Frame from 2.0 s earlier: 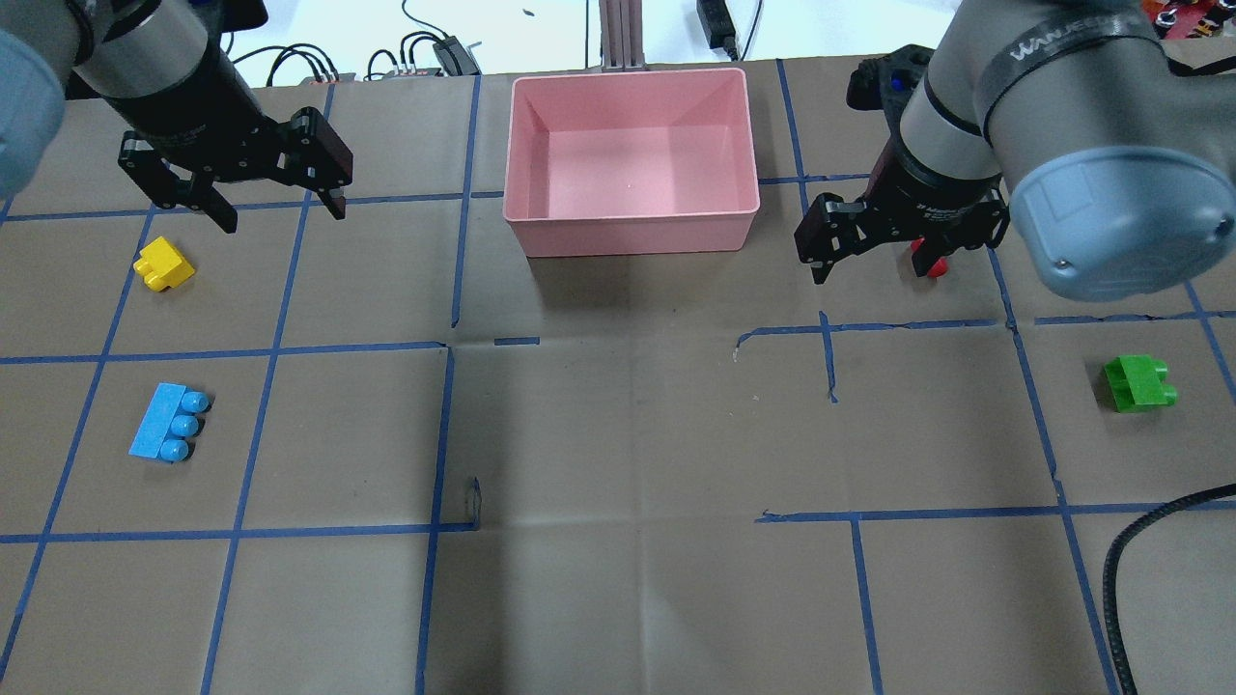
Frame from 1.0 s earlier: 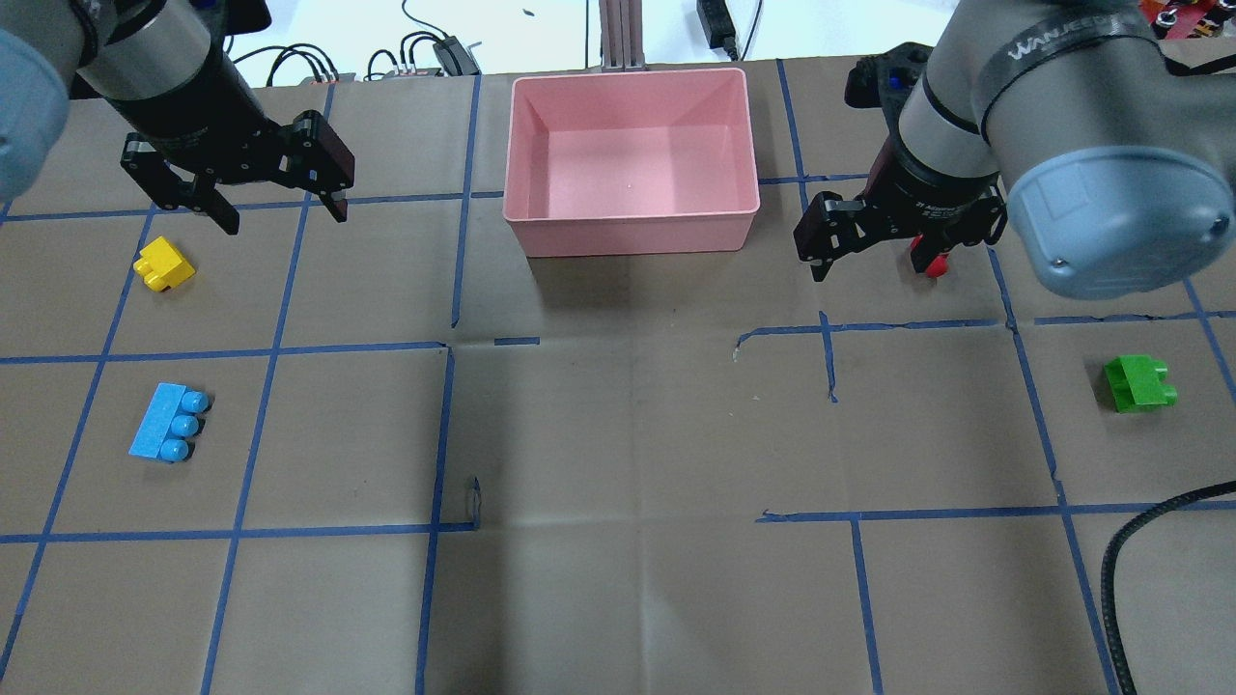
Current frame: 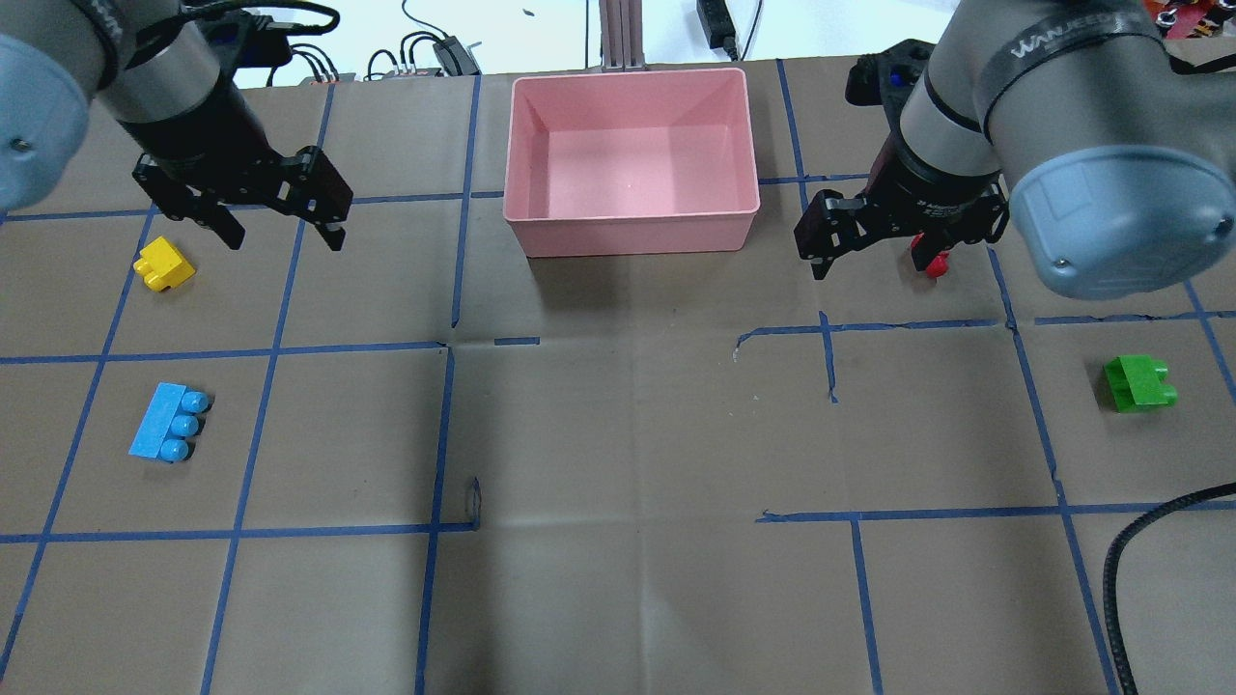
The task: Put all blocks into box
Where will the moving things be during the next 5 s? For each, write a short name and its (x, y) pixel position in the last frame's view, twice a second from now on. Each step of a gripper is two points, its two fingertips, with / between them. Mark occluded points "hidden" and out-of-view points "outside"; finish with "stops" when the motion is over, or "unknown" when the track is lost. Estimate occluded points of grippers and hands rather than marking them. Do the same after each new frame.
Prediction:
blue block: (170, 423) (170, 423) (170, 423) (170, 423) (170, 423) (170, 423) (170, 423) (169, 423) (163, 422) (145, 404) (95, 313)
robot's left gripper: (207, 244)/(297, 244) (51, 303)/(131, 305) (9, 349)/(81, 355) (54, 364)/(123, 371) (102, 384)/(164, 391) (137, 410)/(197, 416) (147, 408)/(206, 416) (148, 404)/(204, 413) (155, 404)/(198, 410) (139, 386)/(180, 393) (79, 298)/(124, 302)
robot's right gripper: (819, 272)/(911, 265) (819, 274)/(912, 267) (869, 266)/(960, 253) (1079, 252)/(1171, 231) (1174, 306)/outside (1131, 356)/(1211, 353) (1111, 368)/(1187, 366) (1106, 375)/(1180, 372) (1112, 381)/(1186, 378) (1114, 383)/(1179, 381) (1131, 376)/(1180, 375)

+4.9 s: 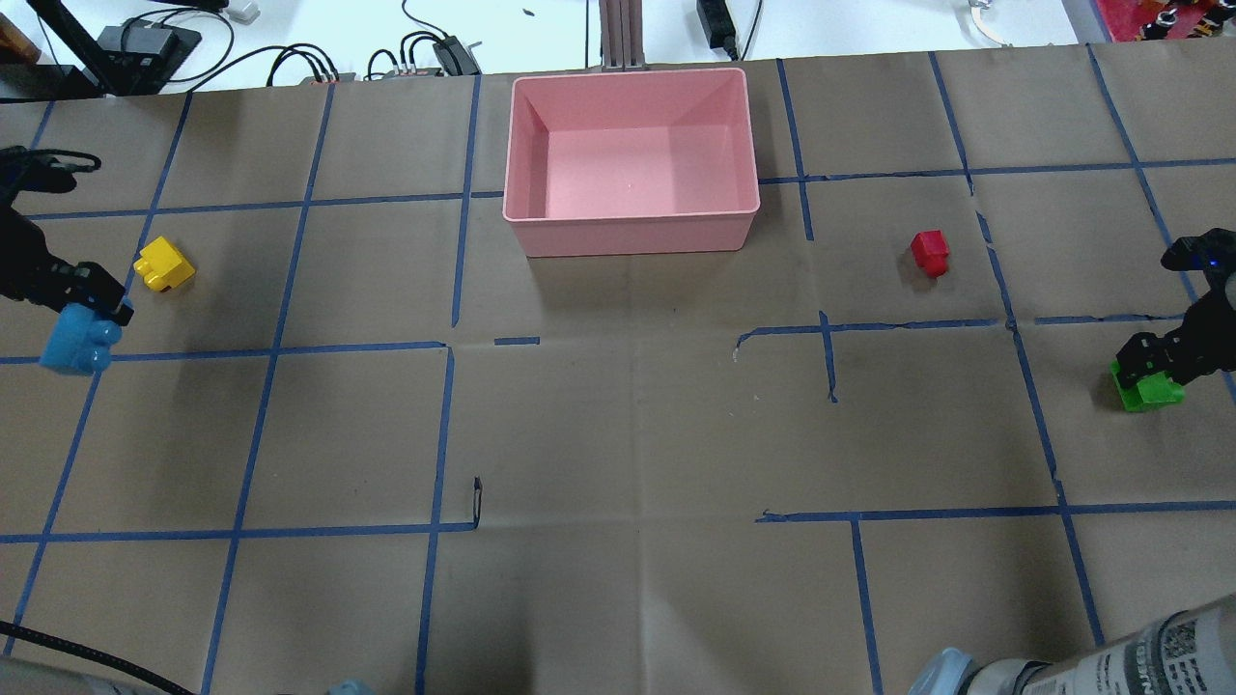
blue block: (83, 336) (155, 199) (373, 81) (508, 113) (573, 138) (580, 152) stops
green block: (1147, 382) (1179, 308) (1159, 182) (1064, 141) (995, 112) (872, 91) (686, 89) (632, 101) (636, 137) (643, 170) (643, 170)
robot's left gripper: (87, 318)/(131, 322) (141, 190)/(188, 188) (354, 72)/(401, 65) (513, 108)/(557, 99) (552, 122)/(599, 112) (500, 81)/(568, 64) (296, 66)/(371, 54) (138, 132)/(215, 117) (35, 187)/(112, 165) (39, 225)/(106, 192) (99, 238)/(158, 202)
robot's right gripper: (1127, 380)/(1175, 379) (1156, 309)/(1207, 305) (1133, 183)/(1185, 171) (1021, 134)/(1069, 123) (940, 100)/(987, 88) (826, 88)/(872, 79) (656, 83)/(699, 77) (599, 102)/(650, 94) (603, 121)/(668, 112) (743, 99)/(812, 92) (873, 161)/(942, 150)

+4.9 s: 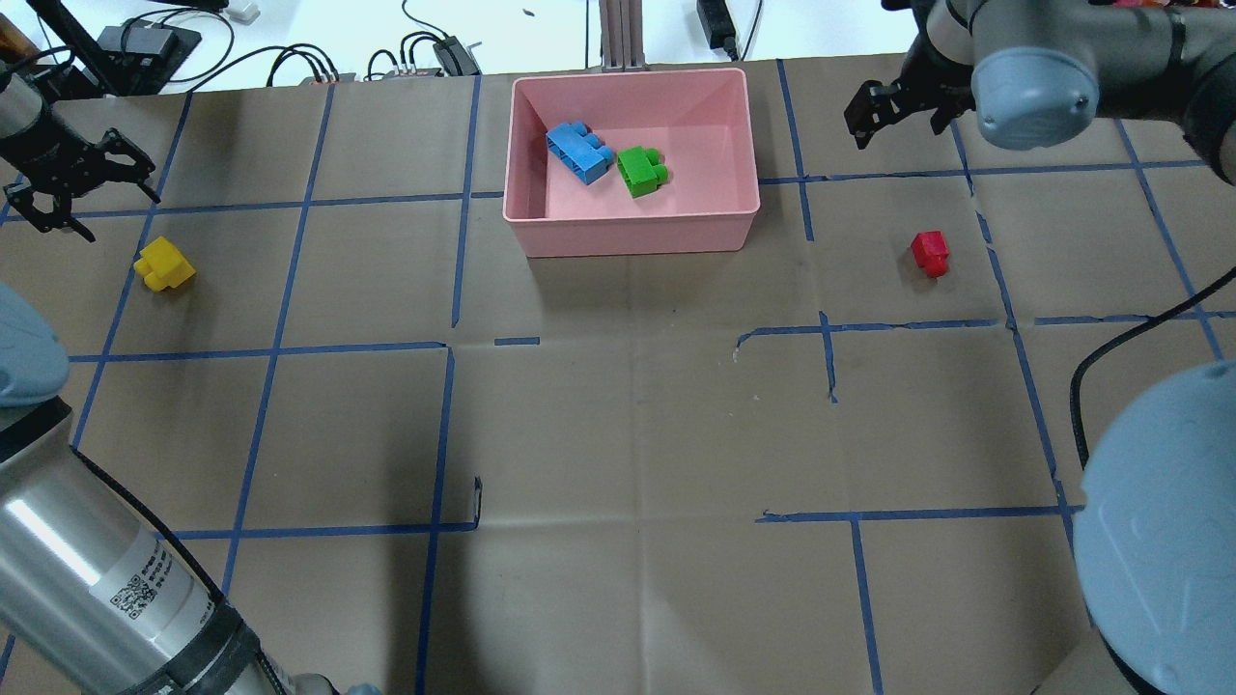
yellow block: (164, 265) (164, 265) (164, 265) (163, 265) (157, 263) (141, 243) (151, 154) (352, 89) (461, 106) (549, 132) (544, 196)
red block: (931, 253) (931, 253) (931, 253) (931, 253) (928, 251) (932, 237) (954, 176) (891, 119) (821, 119) (757, 117) (717, 116)
robot's left gripper: (89, 237)/(150, 201) (125, 256)/(181, 222) (138, 285)/(193, 251) (138, 286)/(185, 257) (141, 280)/(177, 258) (112, 234)/(152, 214) (162, 130)/(209, 117) (346, 99)/(393, 91) (489, 128)/(533, 122) (518, 114)/(572, 107) (485, 83)/(554, 73)
robot's right gripper: (860, 144)/(929, 132) (901, 215)/(969, 211) (896, 241)/(960, 237) (895, 252)/(952, 249) (905, 252)/(938, 251) (922, 217)/(946, 216) (938, 149)/(965, 147) (863, 117)/(889, 116) (790, 114)/(815, 116) (739, 110)/(762, 116) (698, 108)/(724, 118)

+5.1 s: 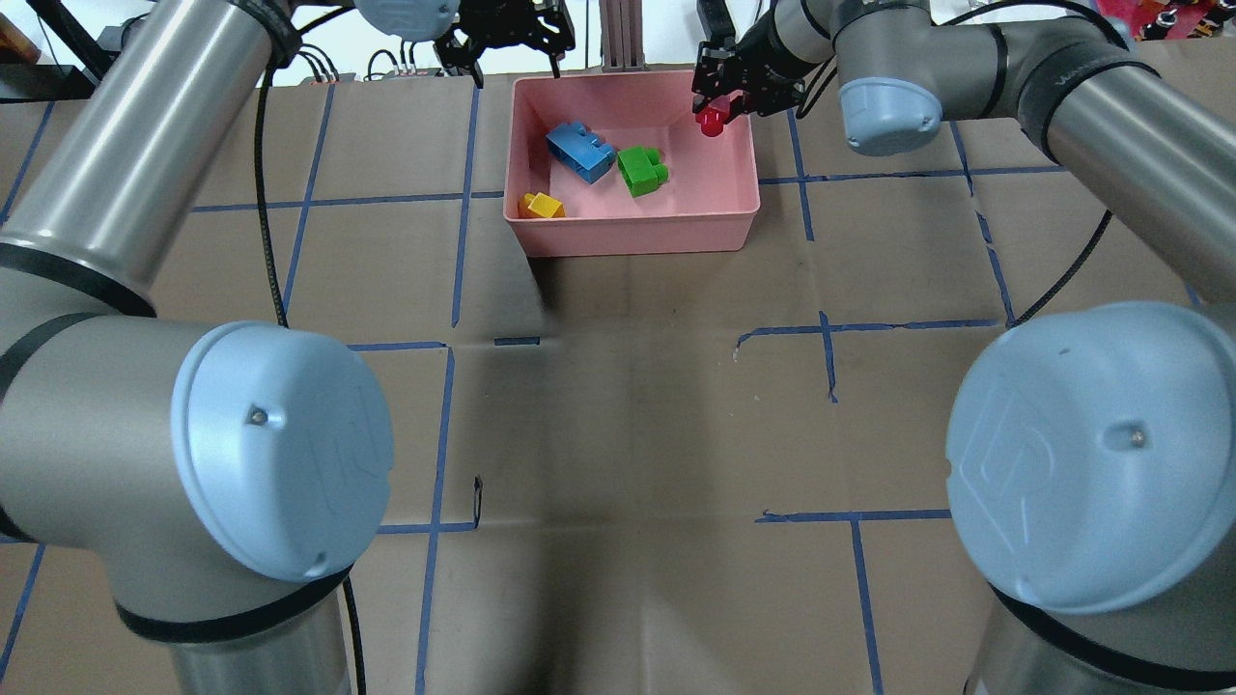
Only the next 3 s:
red block: (711, 116) (690, 161) stops
robot's left gripper: (468, 83)/(538, 73) (358, 104)/(437, 98) (289, 177)/(379, 174) (277, 225)/(369, 222) (269, 214)/(363, 211) stops
robot's right gripper: (692, 107)/(720, 118) (673, 97)/(733, 120) (696, 90)/(758, 111) (789, 148)/(867, 149) (834, 279)/(929, 274) (847, 313)/(952, 298) (833, 312)/(936, 301)

